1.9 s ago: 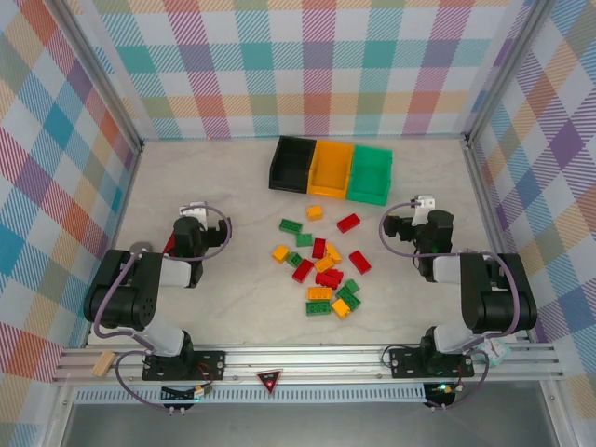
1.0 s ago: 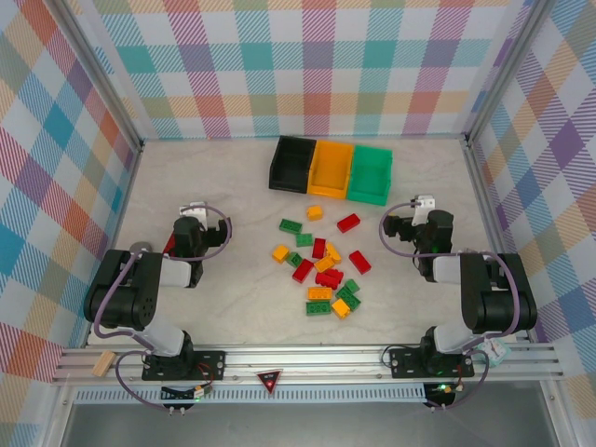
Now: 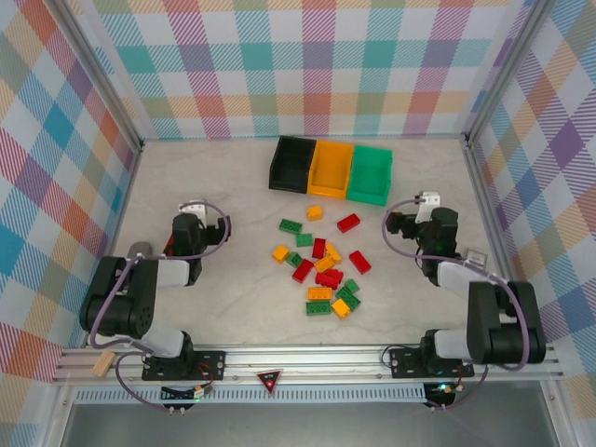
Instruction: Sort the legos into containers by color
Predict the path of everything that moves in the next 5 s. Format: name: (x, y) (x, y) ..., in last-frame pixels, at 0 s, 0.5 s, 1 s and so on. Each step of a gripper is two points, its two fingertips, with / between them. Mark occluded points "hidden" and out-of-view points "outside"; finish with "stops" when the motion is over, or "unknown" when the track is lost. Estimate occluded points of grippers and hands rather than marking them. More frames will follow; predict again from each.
black bin: (292, 165) (292, 165) (292, 165) (290, 166) (280, 171) (269, 183) (263, 190) stops
yellow bin: (331, 170) (331, 170) (331, 170) (329, 169) (318, 168) (307, 176) (302, 183) stops
green bin: (370, 175) (370, 175) (370, 175) (367, 174) (356, 166) (346, 170) (341, 175) stops
red lego brick: (348, 223) (348, 223) (348, 223) (348, 223) (348, 223) (348, 223) (348, 223) (345, 226) (346, 229) (347, 221) (342, 173)
robot's left gripper: (191, 219)/(222, 217) (199, 191)/(228, 184) (250, 183)/(268, 174) (266, 178)/(277, 174) (265, 186)/(272, 184) (251, 205)/(257, 204) (234, 209)/(252, 207) (229, 222)/(248, 219) (230, 218)/(249, 214) stops
robot's right gripper: (392, 211)/(423, 209) (374, 202)/(397, 209) (352, 232)/(379, 237) (353, 235)/(381, 240) (353, 240)/(382, 244) (345, 245)/(373, 249) (338, 243)/(366, 247) (338, 218)/(361, 221) (343, 222)/(357, 224) (344, 222)/(352, 224) (338, 150)/(347, 150)

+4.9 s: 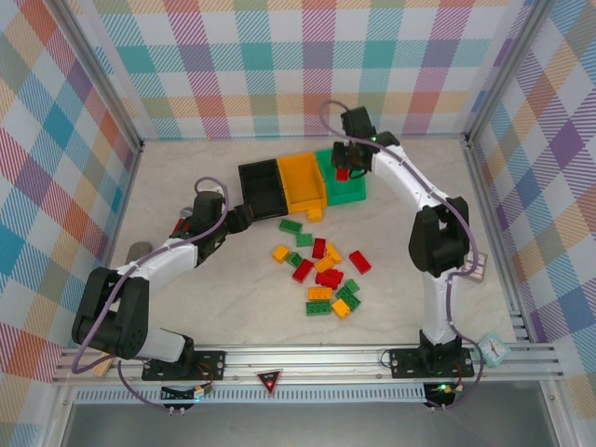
long green lego brick: (291, 226) (291, 226) (291, 226) (291, 226) (290, 226) (290, 223) (279, 211) (261, 194) (258, 191) stops
robot's left gripper: (227, 216)/(246, 211) (226, 216)/(244, 211) (225, 217)/(243, 211) (211, 226)/(228, 217) (214, 224)/(230, 215) stops
robot's right gripper: (338, 160)/(347, 161) (331, 171)/(350, 171) (307, 227)/(325, 222) (281, 229)/(300, 219) (282, 233)/(298, 222) (285, 232)/(292, 227) (271, 206)/(278, 202) (258, 204)/(273, 198) (272, 251)/(287, 243) (276, 256)/(290, 247) (278, 252)/(288, 245)

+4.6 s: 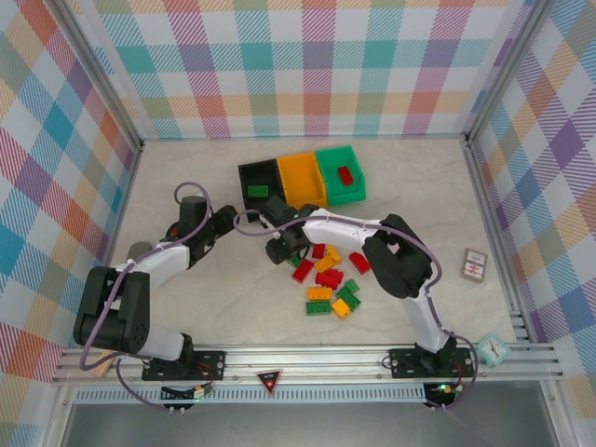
robot's right gripper: (276, 257)/(288, 248) (278, 246)/(288, 239) (293, 177)/(307, 174) (299, 221)/(316, 216) (310, 235)/(328, 230) (304, 221)/(320, 217) (313, 220)/(329, 216) (315, 218)/(328, 216) (320, 215)/(329, 214) (297, 183)/(306, 181) (298, 188)/(318, 184)

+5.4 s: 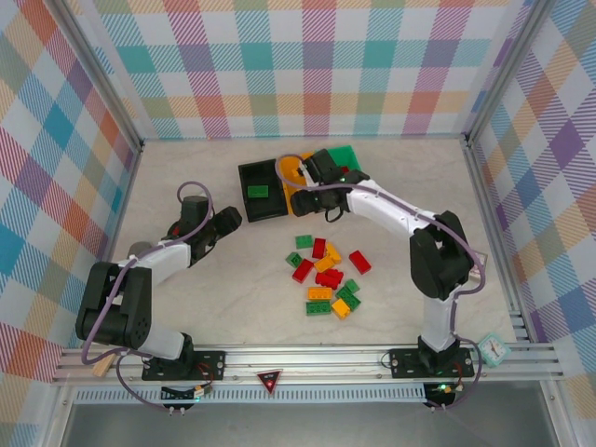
green lego brick: (304, 241) (304, 241) (304, 241) (304, 241) (304, 241) (303, 239) (294, 229) (267, 195) (261, 203) stops
robot's left gripper: (220, 225)/(236, 216) (219, 224)/(235, 215) (219, 224)/(235, 215) (219, 224)/(235, 215) (219, 224)/(235, 215) (219, 224)/(235, 215) (219, 224)/(235, 215) (219, 224)/(235, 215) (219, 224)/(235, 215) (223, 221)/(239, 212) (232, 221)/(247, 213)
robot's right gripper: (297, 207)/(316, 201) (297, 238)/(314, 229) (298, 244)/(313, 233) (292, 246)/(307, 235) (294, 247)/(309, 236) (301, 246)/(309, 240) (286, 228)/(294, 224) (261, 191)/(271, 187) (260, 197)/(277, 189) (281, 227)/(298, 218) (306, 248)/(323, 239)

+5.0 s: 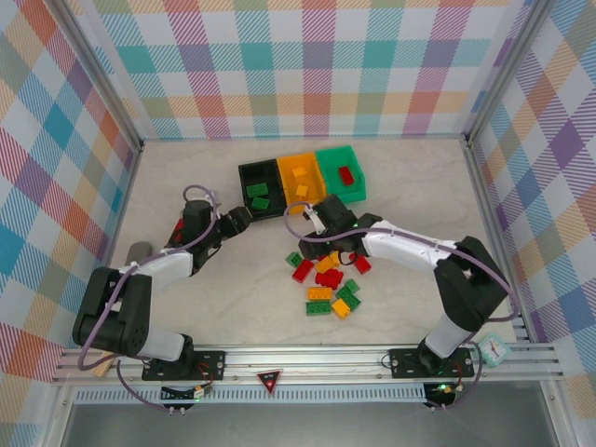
robot's left gripper: (232, 221)/(248, 214) (263, 254)/(282, 250) (278, 256)/(300, 254) (282, 262)/(304, 261) (279, 260)/(300, 258) (278, 258)/(298, 254) (281, 261)/(297, 258) (283, 259)/(295, 257) (276, 246)/(288, 243) (252, 181)/(266, 176) (248, 198)/(266, 192)
robot's right gripper: (306, 248)/(323, 239) (322, 254)/(340, 246) (328, 248)/(348, 241) (333, 244)/(354, 238) (332, 245)/(352, 239) (328, 247)/(348, 242) stops

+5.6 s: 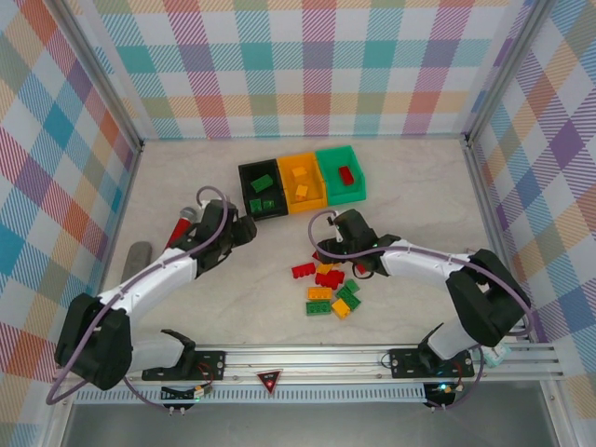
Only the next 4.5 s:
red lego brick: (359, 262) hidden hidden hidden hidden hidden hidden (337, 172) stops
robot's left gripper: (231, 231)/(248, 225) (224, 237)/(243, 233) (223, 239)/(242, 237) (224, 241)/(243, 239) (228, 240)/(247, 238) (231, 240)/(250, 238) (235, 241)/(253, 240) (243, 246)/(261, 245) stops
robot's right gripper: (322, 249)/(342, 244) (335, 250)/(354, 246) (354, 267)/(373, 266) (356, 266)/(366, 266) (342, 227)/(351, 226) (338, 177)/(349, 176) (338, 201)/(354, 200) (331, 238)/(347, 236) (328, 258)/(338, 256) (332, 253)/(339, 252)

